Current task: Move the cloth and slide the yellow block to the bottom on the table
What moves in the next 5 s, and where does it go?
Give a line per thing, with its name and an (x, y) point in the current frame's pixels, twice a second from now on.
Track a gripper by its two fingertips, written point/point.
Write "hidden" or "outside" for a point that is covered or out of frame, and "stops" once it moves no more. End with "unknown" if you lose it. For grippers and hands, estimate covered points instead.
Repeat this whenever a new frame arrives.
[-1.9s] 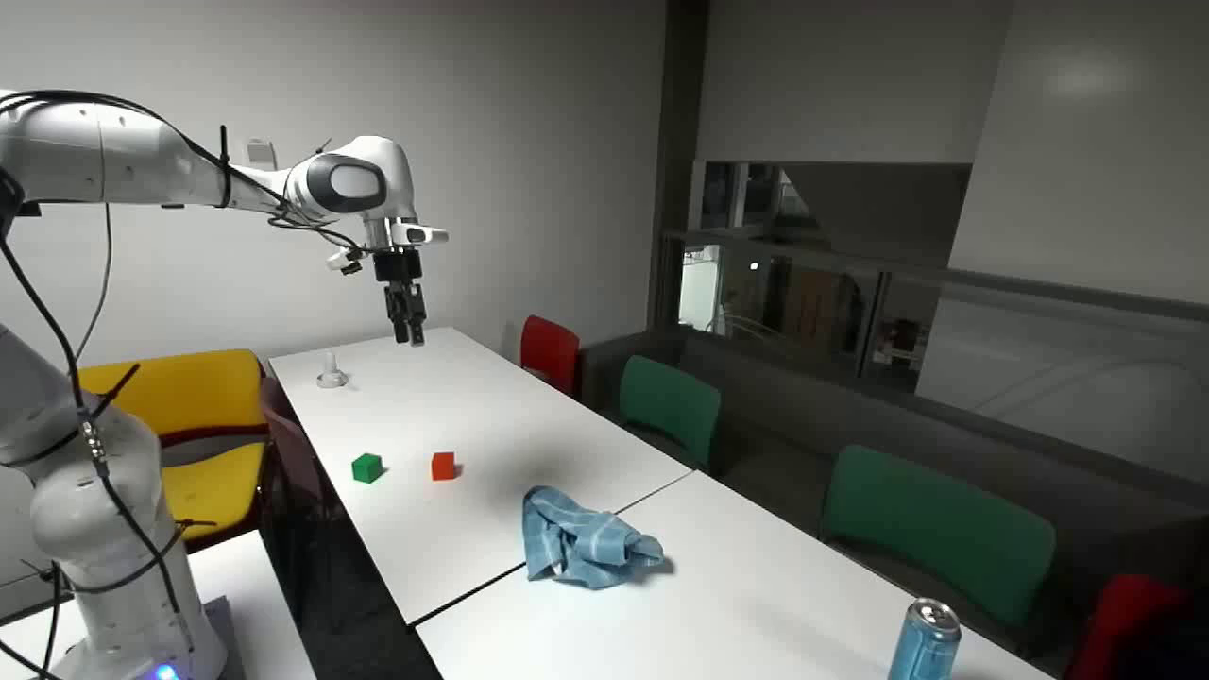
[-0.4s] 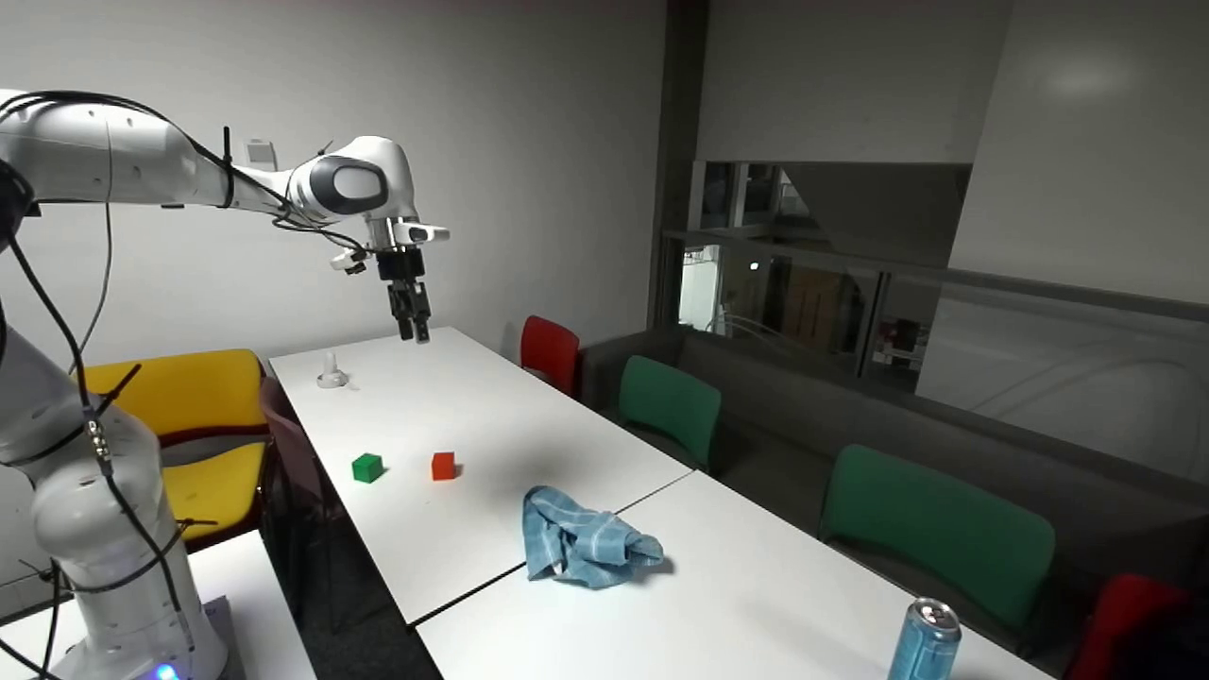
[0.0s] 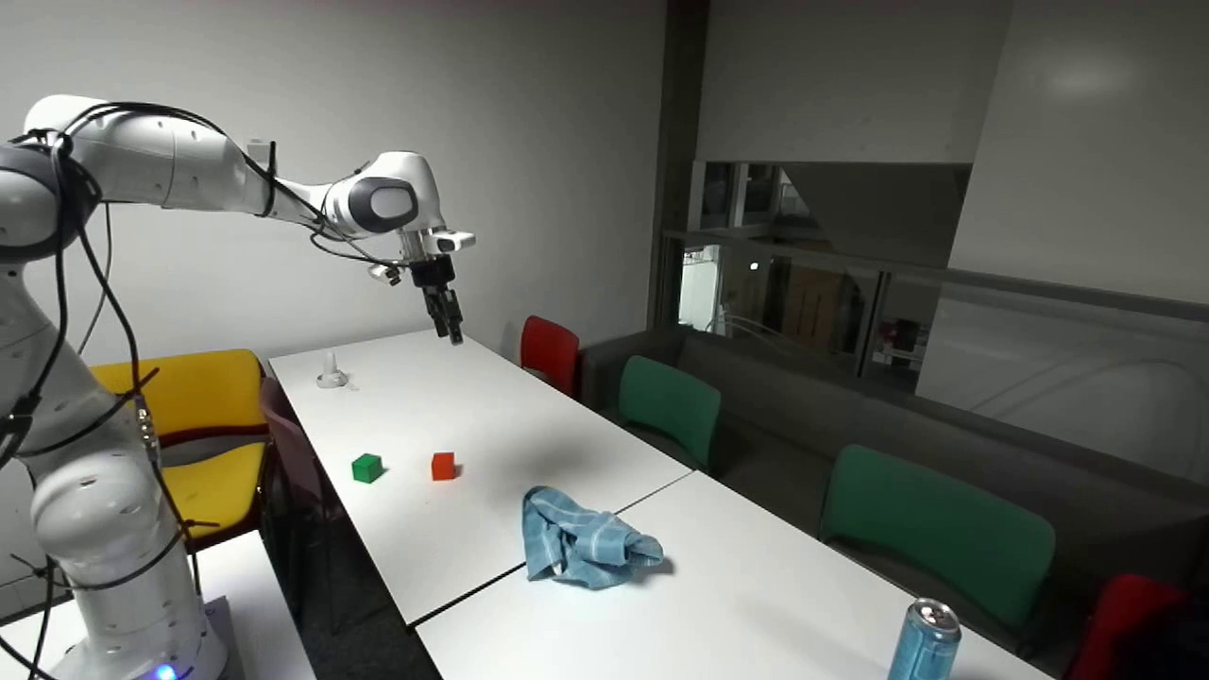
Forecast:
gripper: (460, 345)/(447, 337) (482, 364)/(472, 353) (493, 399)/(486, 386) (492, 401)/(484, 388) (494, 403)/(483, 393) (520, 438)/(509, 419) (545, 465)/(534, 435) (565, 503)/(547, 477) (572, 507)/(551, 482) (581, 520)/(556, 498) (601, 531)/(571, 510)

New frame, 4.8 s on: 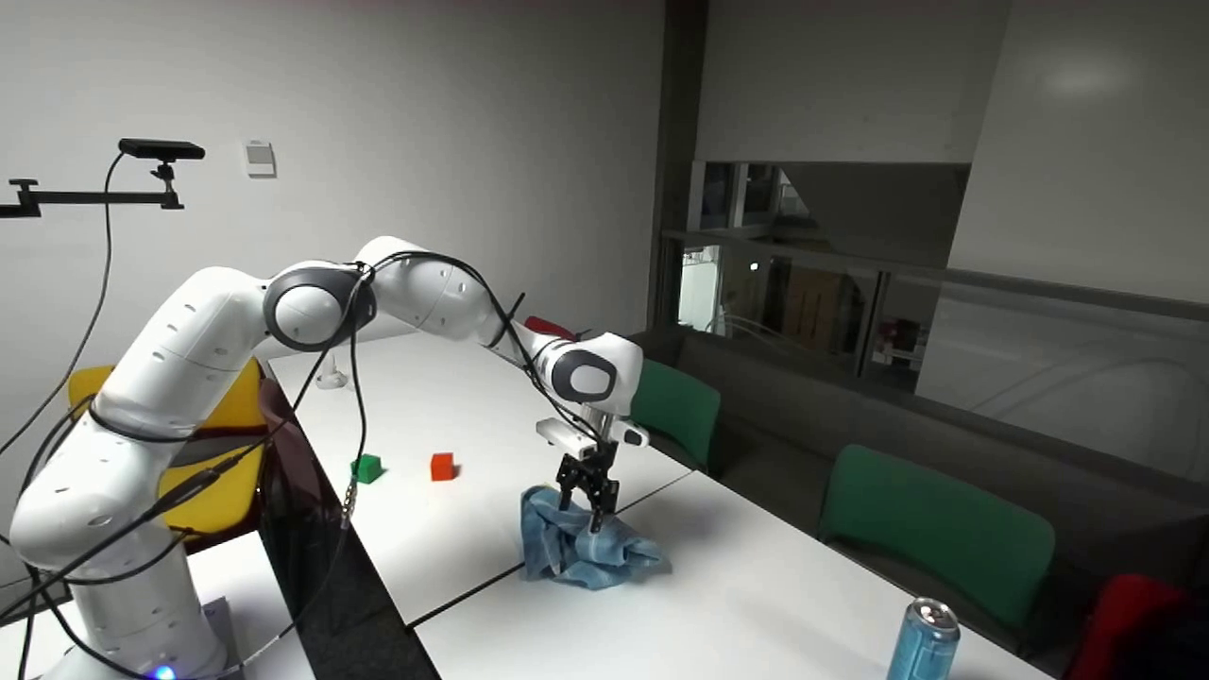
blue cloth: (586, 538) (586, 538) (586, 540) (587, 543) (587, 546) (594, 568) (597, 588) stops
gripper: (592, 533)/(564, 512) (615, 523)/(582, 505) (621, 545)/(586, 527) (623, 556)/(596, 543) (620, 564)/(615, 562) (628, 610)/(627, 609) (615, 646)/(614, 645) (612, 641)/(599, 620) (591, 554)/(570, 524) (557, 490)/(535, 469) (552, 483)/(529, 463)

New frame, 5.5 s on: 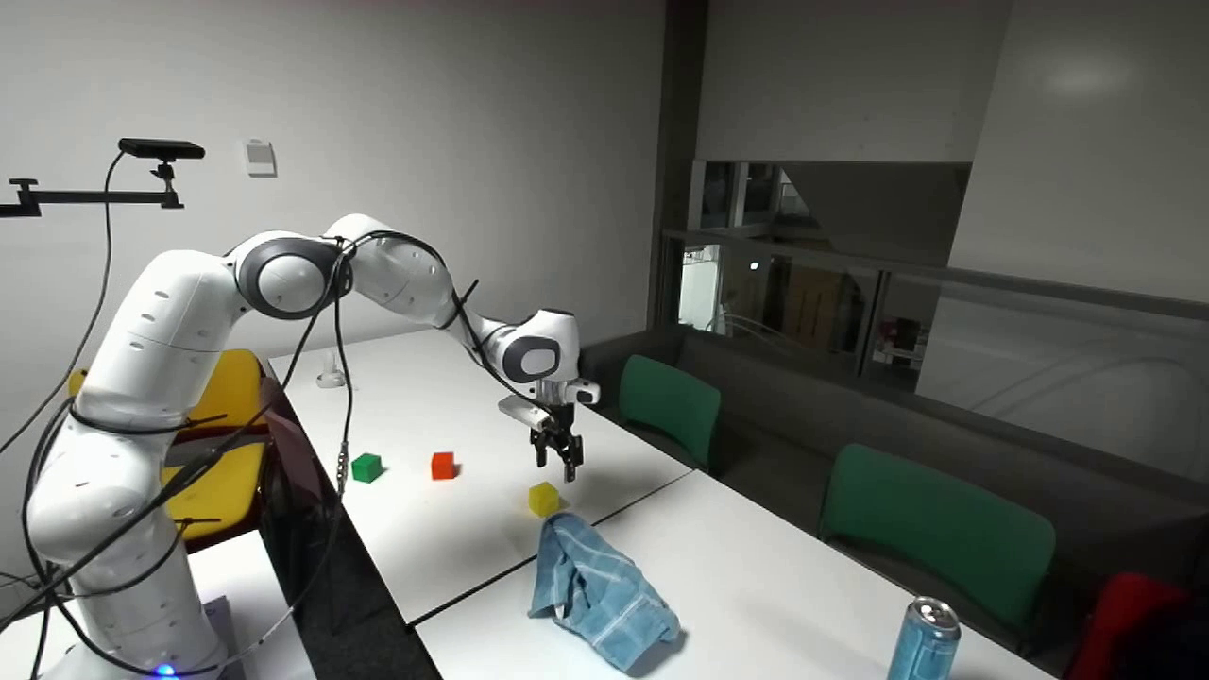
yellow block: (544, 499) (544, 499) (544, 499) (544, 499) (544, 499) (544, 499) (544, 499) (544, 499) (543, 499) (537, 503) (525, 514)
gripper: (569, 482)/(543, 467) (571, 481)/(542, 472) (577, 464)/(546, 456) (577, 463)/(546, 454) (577, 463)/(546, 454) (584, 470)/(554, 463) (579, 478)/(566, 475) (574, 476)/(574, 476) (570, 487)/(570, 487) (549, 502)/(549, 502) (527, 507)/(527, 506)

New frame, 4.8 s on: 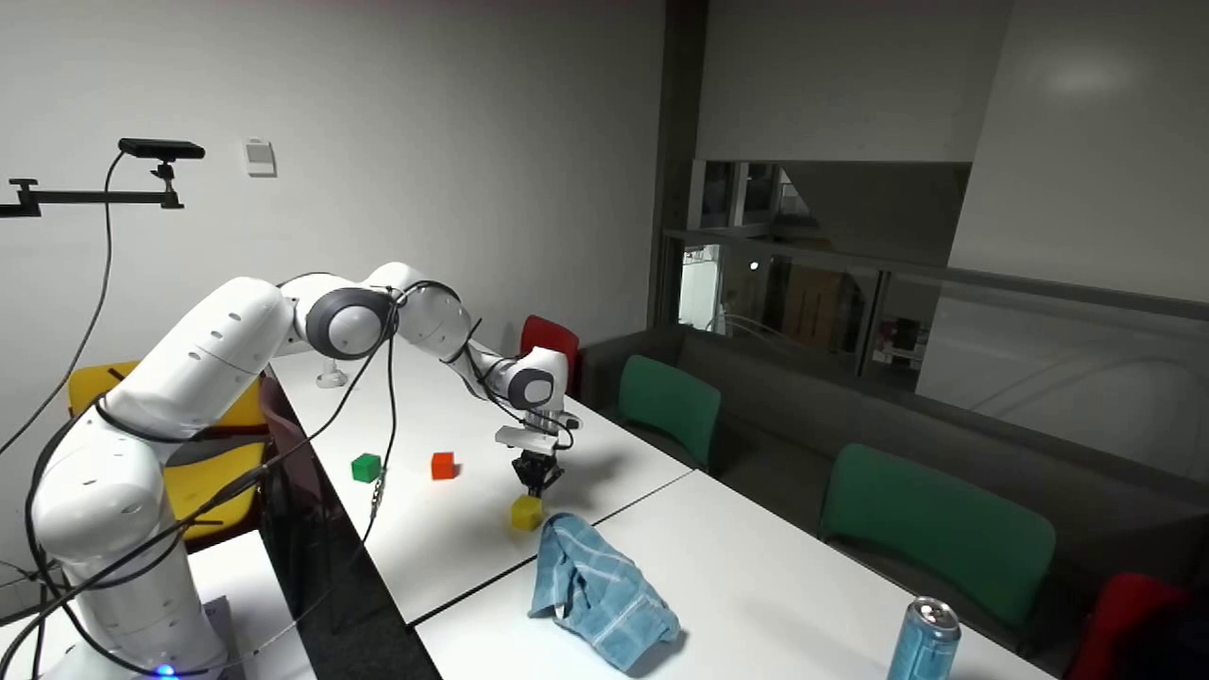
yellow block: (527, 512) (522, 517) (516, 521) (510, 527) (502, 536) (502, 536) (502, 536) (502, 536) (502, 536) (500, 538) (486, 546)
gripper: (534, 505)/(534, 505) (532, 504)/(531, 504) (540, 504)/(539, 504) (519, 514)/(519, 514) (497, 518)/(497, 518) (516, 509)/(515, 509) (536, 508)/(535, 508) (537, 508)/(536, 508) (535, 516)/(535, 516) (527, 525)/(527, 525) (508, 541)/(508, 541)

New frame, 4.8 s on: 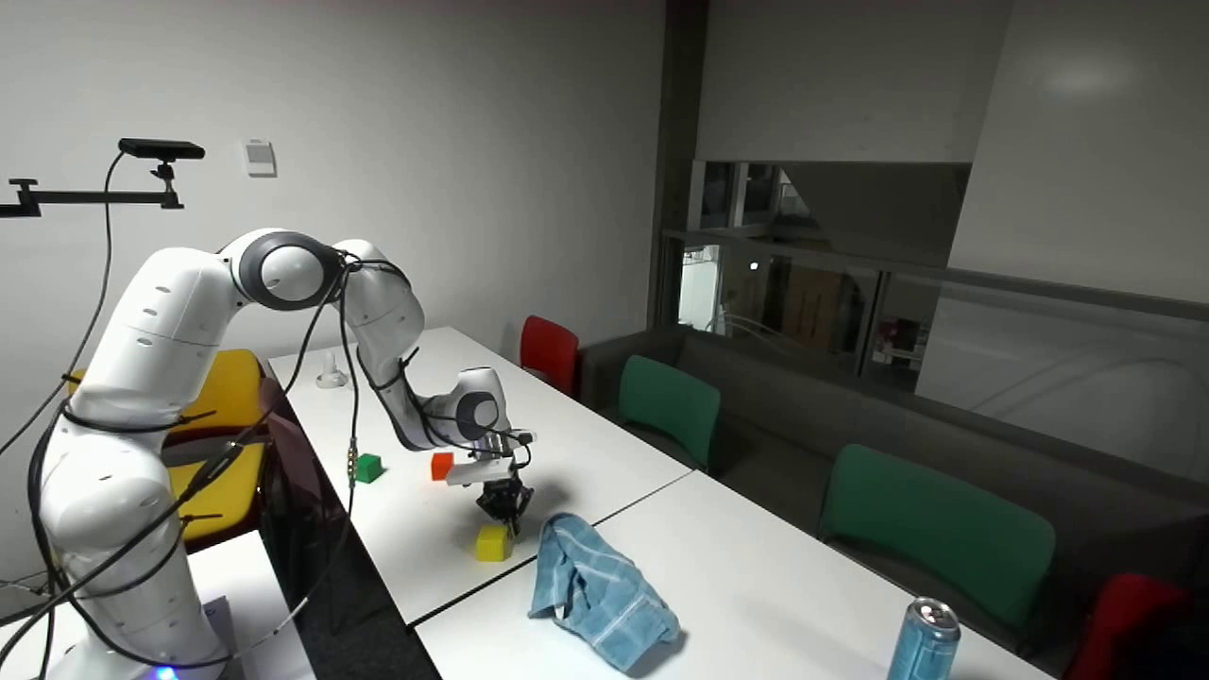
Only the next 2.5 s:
yellow block: (493, 542) (476, 551) (463, 559) stops
gripper: (516, 535)/(515, 535) (498, 547)/(498, 548) (486, 556)/(485, 556) (493, 541)/(492, 541) (512, 502)/(512, 503) (517, 476)/(516, 476)

